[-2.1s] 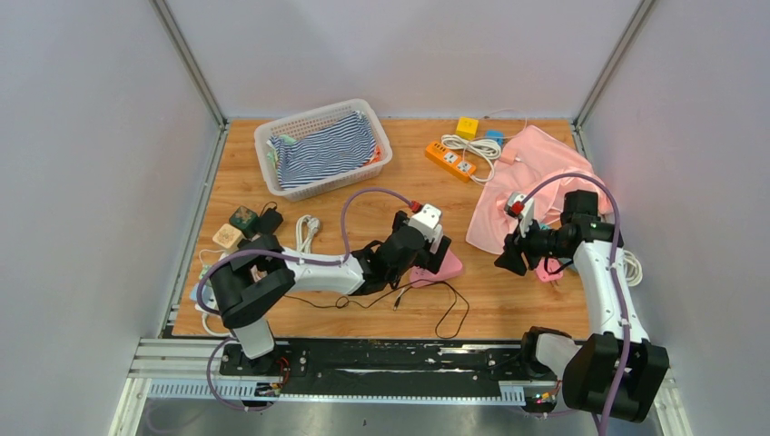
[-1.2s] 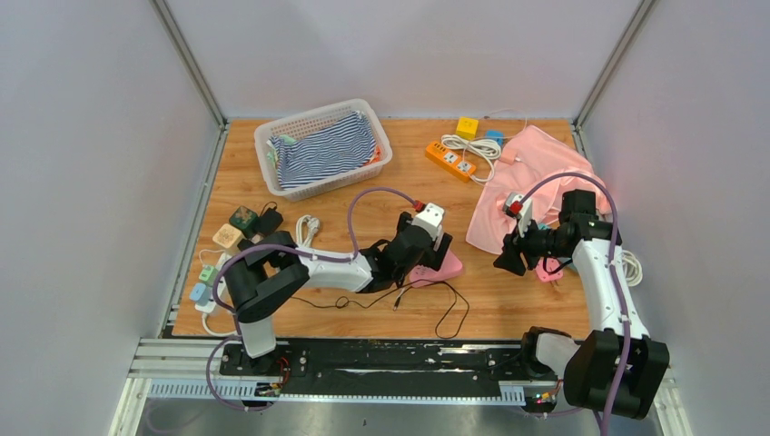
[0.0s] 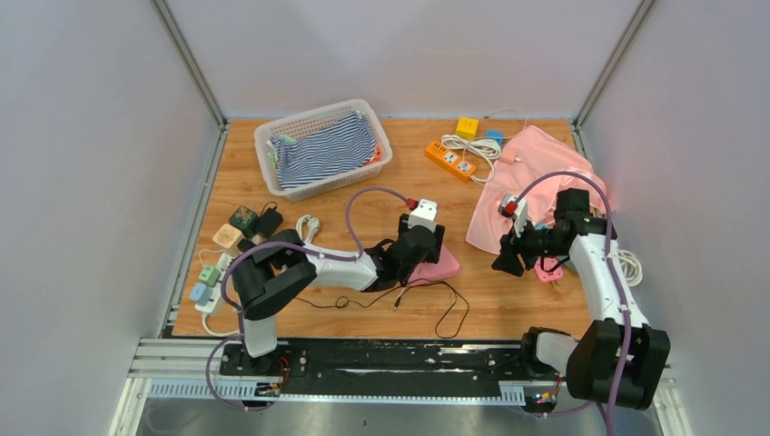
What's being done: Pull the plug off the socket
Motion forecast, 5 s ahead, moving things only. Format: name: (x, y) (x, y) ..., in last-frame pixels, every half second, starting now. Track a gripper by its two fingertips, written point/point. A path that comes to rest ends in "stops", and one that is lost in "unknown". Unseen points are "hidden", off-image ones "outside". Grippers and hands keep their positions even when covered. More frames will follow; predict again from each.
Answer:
pink triangular socket: (436, 266) (431, 267) (435, 264) (443, 261) (452, 260) (457, 256) stops
white cube plug: hidden (433, 237) (429, 236) (432, 234) (442, 235) (446, 237) stops
robot's left gripper: (418, 233)/(439, 239) (422, 233)/(440, 244) (424, 235)/(440, 248) (428, 228)/(444, 241) (439, 228)/(456, 243) (440, 231)/(456, 248) (439, 233)/(457, 249) stops
robot's right gripper: (492, 266)/(499, 252) (475, 269)/(481, 255) (460, 261)/(468, 245) (454, 257)/(460, 243) (451, 259)/(455, 250) stops

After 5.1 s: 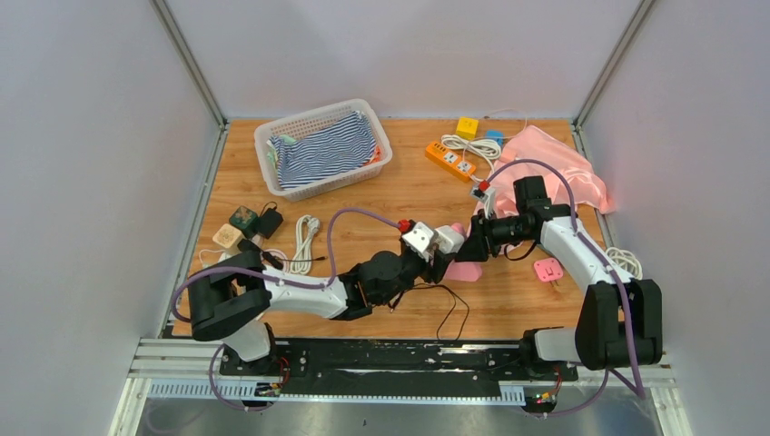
pink triangular socket: (460, 258) (459, 259) (456, 261) (455, 262) (455, 261) (455, 262) (457, 263) (457, 263) (462, 252) (459, 220) (452, 199)
white cube plug: (449, 241) (448, 241) (447, 244) (443, 245) (446, 245) (450, 245) (454, 240) (447, 240) (436, 248) (421, 250) (411, 240)
robot's left gripper: (437, 236)/(455, 250) (437, 238)/(455, 253) (434, 240)/(453, 256) (432, 240)/(450, 253) (433, 241)/(453, 256) (432, 244)/(451, 259) (443, 236)/(464, 253) (439, 233)/(458, 250) (431, 242)/(446, 261) (414, 244)/(428, 263) (402, 234)/(417, 252)
robot's right gripper: (455, 258)/(459, 254) (454, 260)/(457, 256) (453, 261)/(455, 257) (453, 261)/(456, 257) (452, 262)/(454, 257) (451, 263)/(454, 259) (454, 263)/(458, 258) (455, 263)/(459, 258) (463, 256)/(466, 251) (466, 220)/(469, 214) (459, 199)/(462, 195)

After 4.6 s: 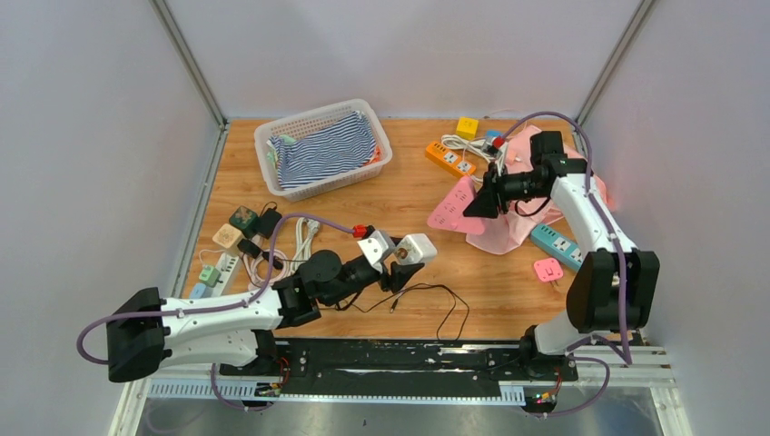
pink triangular socket: (457, 211) (450, 195) (426, 182) (410, 175) stops
white cube plug: (416, 249) (409, 236) (406, 229) (404, 227) (404, 230) (407, 235) (423, 246) (436, 242) (442, 243) (447, 244) (448, 254)
robot's left gripper: (409, 242)/(423, 262) (401, 230)/(416, 247) (403, 223)/(418, 239) (395, 221)/(411, 237) (394, 223)/(410, 239) (399, 229)/(413, 245) (419, 244)/(426, 250) (433, 241)/(437, 242) (443, 245)/(448, 247) stops
robot's right gripper: (464, 212)/(467, 207) (455, 196)/(459, 193) (426, 184)/(430, 184) (410, 172)/(416, 173) (411, 178)/(425, 177) (427, 182)/(439, 172) (454, 239)/(460, 210) (454, 268)/(461, 231) (450, 266)/(456, 228) (447, 263)/(450, 234) (448, 268)/(449, 242)

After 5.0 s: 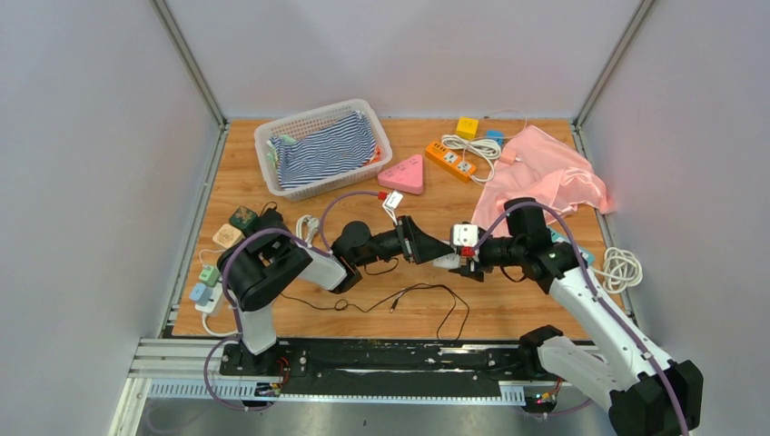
white cube plug: (448, 255) (468, 253) (496, 240) (518, 246) (517, 254) (515, 255) (513, 260) (517, 261) stops
robot's left gripper: (445, 245)/(453, 248) (422, 229)/(434, 243) (371, 199)/(396, 223) (359, 206)/(387, 225) (363, 208)/(390, 228) (375, 215)/(400, 235) (385, 220)/(408, 240) (389, 225)/(411, 245) (382, 229)/(401, 254) (375, 230)/(396, 254) (371, 227)/(394, 248)
robot's right gripper: (449, 269)/(450, 243) (469, 267)/(472, 241) (495, 254)/(505, 231) (522, 263)/(537, 246) (517, 263)/(530, 247) (514, 262)/(526, 247) (510, 265)/(523, 251) (513, 262)/(529, 245) (514, 246)/(533, 225) (490, 251)/(506, 227) (488, 255)/(507, 224)

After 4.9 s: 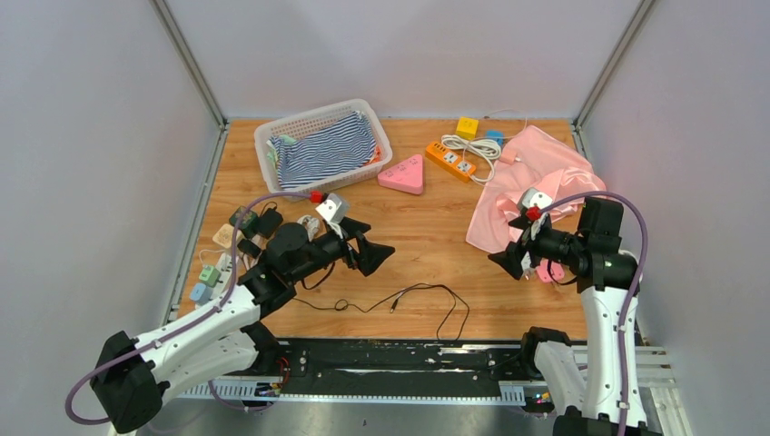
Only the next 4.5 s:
robot's left gripper: (371, 227)/(394, 248) (356, 216)/(380, 235) (314, 206)/(348, 226) (312, 217)/(346, 238) stops
robot's right gripper: (489, 255)/(507, 224) (489, 246)/(510, 216) (490, 236)/(517, 206) (491, 236)/(521, 206) (492, 228)/(524, 203) (493, 221)/(525, 200) stops

